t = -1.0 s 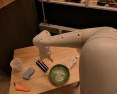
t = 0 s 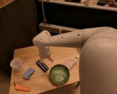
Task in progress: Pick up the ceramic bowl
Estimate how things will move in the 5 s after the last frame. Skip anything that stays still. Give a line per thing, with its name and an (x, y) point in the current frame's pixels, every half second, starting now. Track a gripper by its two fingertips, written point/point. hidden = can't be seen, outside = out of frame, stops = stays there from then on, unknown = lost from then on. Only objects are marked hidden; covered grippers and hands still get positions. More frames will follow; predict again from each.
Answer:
robot's right gripper: (41, 62)/(52, 61) (41, 62)/(52, 61) (41, 62)/(52, 61) (49, 62)/(60, 61) (60, 61)/(71, 60) (70, 63)/(81, 62) (70, 67)/(81, 67) (69, 71)/(80, 72) (68, 73)/(79, 74) (67, 72)/(77, 73) (66, 71)/(75, 72)

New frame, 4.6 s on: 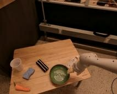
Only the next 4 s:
green ceramic bowl: (60, 74) (60, 74) (60, 74) (60, 74) (59, 75) (58, 75) (58, 75) (57, 73) (55, 67)
robot's right gripper: (67, 72)/(76, 73) (66, 71)/(75, 72) (63, 71)/(72, 72) (62, 71)/(71, 72) (61, 71)/(68, 71) (62, 72)/(69, 73) (66, 73)/(67, 73) (66, 71)/(66, 71) (63, 64)/(64, 64)

